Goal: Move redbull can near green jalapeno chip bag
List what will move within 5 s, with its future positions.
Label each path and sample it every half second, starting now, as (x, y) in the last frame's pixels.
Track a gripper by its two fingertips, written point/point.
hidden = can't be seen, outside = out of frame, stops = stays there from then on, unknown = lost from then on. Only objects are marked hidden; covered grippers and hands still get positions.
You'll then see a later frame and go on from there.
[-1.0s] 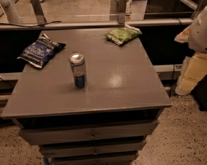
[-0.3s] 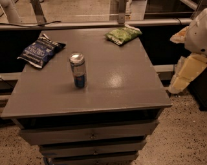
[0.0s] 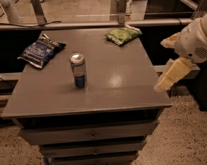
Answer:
Red Bull can: (79, 70) (79, 70) (79, 70) (79, 70) (79, 70) (79, 70) (79, 70) (79, 70) (80, 71) (96, 60) (107, 52)
robot gripper with yellow fingers: (157, 89)/(161, 43) (131, 91)/(142, 50) (106, 94)/(121, 55) (92, 93)/(109, 54) (86, 92)/(104, 54) (78, 88)/(96, 54) (72, 82)/(87, 58) (70, 77)/(81, 61) (74, 75)/(81, 63) (90, 64)/(97, 52) (100, 55)/(108, 44)

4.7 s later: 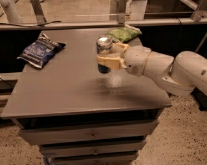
Red Bull can: (104, 54) (108, 51) (116, 42) (125, 34) (132, 31) (137, 31) (136, 32) (135, 33) stops
robot gripper with yellow fingers: (97, 59)/(106, 46) (101, 54)/(110, 43) (109, 44)/(118, 34) (119, 35)/(128, 27) (125, 32)/(134, 25) (131, 32)/(138, 25) (130, 32)/(138, 26) (129, 32)/(136, 27) (128, 33)/(137, 27) (125, 35)/(140, 28) (125, 42)/(149, 30)

